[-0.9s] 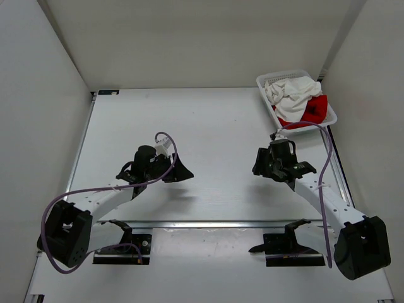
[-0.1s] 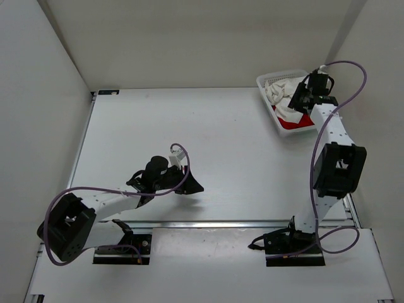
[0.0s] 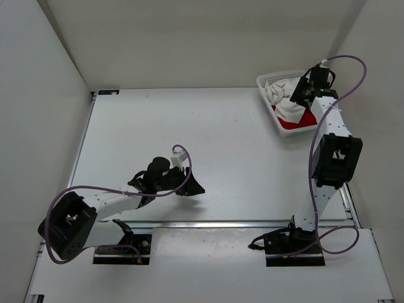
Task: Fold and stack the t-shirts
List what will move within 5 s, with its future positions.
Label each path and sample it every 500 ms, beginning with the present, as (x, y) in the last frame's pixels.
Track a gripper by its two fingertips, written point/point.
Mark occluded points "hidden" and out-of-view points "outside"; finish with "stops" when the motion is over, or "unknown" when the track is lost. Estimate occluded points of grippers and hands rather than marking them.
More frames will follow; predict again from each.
white t-shirt: (292, 97) (291, 96) (256, 70) (220, 154) (227, 160) (238, 143) (238, 144) (238, 144) (232, 143) (227, 157) (226, 183)
robot's left gripper: (199, 189)/(205, 190) (199, 191)/(205, 192) (190, 175)/(196, 174) (167, 171)/(172, 167) (164, 172)/(169, 168) (175, 181)/(184, 177) (181, 177)/(187, 174) (176, 179)/(182, 175) (176, 178)/(181, 175) (165, 170)/(170, 166) (156, 167)/(161, 162)
robot's right gripper: (293, 100)/(302, 104) (295, 95)/(297, 96) (254, 28)/(256, 27) (251, 90)/(252, 90) (247, 89)/(249, 90) (240, 100)/(255, 102) (213, 168)/(223, 164) (206, 157)/(216, 152) (213, 156)/(214, 155) (211, 69)/(213, 68) (263, 158)/(264, 158)

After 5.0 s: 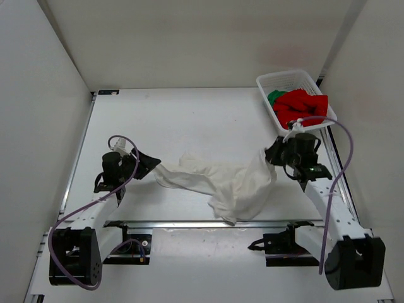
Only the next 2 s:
robot's left gripper: (155, 165)/(160, 160) (152, 176)/(161, 169) (139, 175)/(146, 166) (144, 170)/(146, 166) (148, 155)/(148, 155)
robot's right gripper: (263, 152)/(265, 153) (258, 154)/(275, 159) (247, 175)/(262, 176) (245, 181)/(259, 182) (257, 187)/(272, 189)

